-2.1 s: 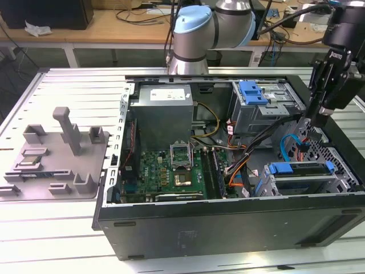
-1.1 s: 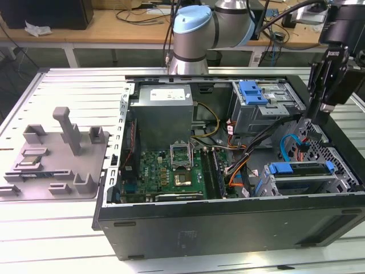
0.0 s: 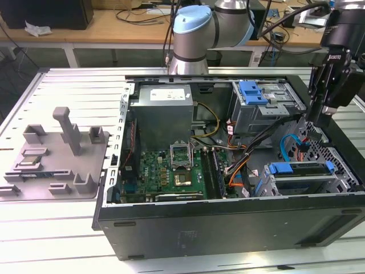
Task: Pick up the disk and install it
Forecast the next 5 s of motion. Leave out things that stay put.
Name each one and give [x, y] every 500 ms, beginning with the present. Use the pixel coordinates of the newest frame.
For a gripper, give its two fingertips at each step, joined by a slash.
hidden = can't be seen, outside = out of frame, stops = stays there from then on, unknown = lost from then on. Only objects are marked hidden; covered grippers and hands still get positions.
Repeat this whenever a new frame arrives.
gripper: [313, 121]/[321, 127] [313, 122]/[321, 128] [312, 124]/[321, 130] [313, 126]/[319, 130] [314, 126]/[321, 130] [315, 128]/[321, 132] [314, 128]/[321, 133] [313, 129]/[319, 133] [313, 131]/[320, 135] stops

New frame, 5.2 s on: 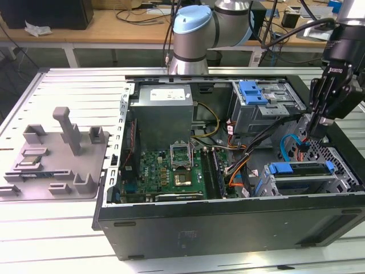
black power connector with wires: [308, 143] [308, 143] [307, 143] [307, 143] [307, 143] [306, 144] [304, 144] [302, 145] stops
gripper: [313, 133]/[317, 136] [313, 133]/[317, 136] [313, 133]/[317, 136] [313, 133]/[317, 136] [314, 134]/[315, 135] [314, 134]/[315, 135] [311, 134]/[313, 135] [309, 133]/[310, 134] stops

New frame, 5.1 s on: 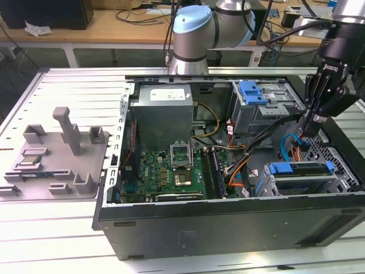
gripper: [309, 131]/[311, 132] [308, 131]/[310, 133] [308, 132]/[310, 134] [309, 133]/[310, 135] [310, 134]/[312, 136] [312, 136]/[313, 138] [312, 137]/[313, 139] [313, 139]/[314, 141] [313, 140]/[315, 142] [314, 143]/[316, 145] [315, 144]/[316, 147]

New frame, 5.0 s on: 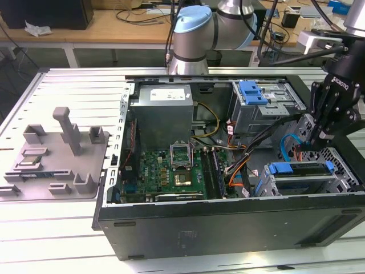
gripper: [315, 144]/[316, 147] [315, 146]/[317, 148] [315, 147]/[317, 149] [316, 149]/[318, 152] [316, 150]/[318, 153] stops

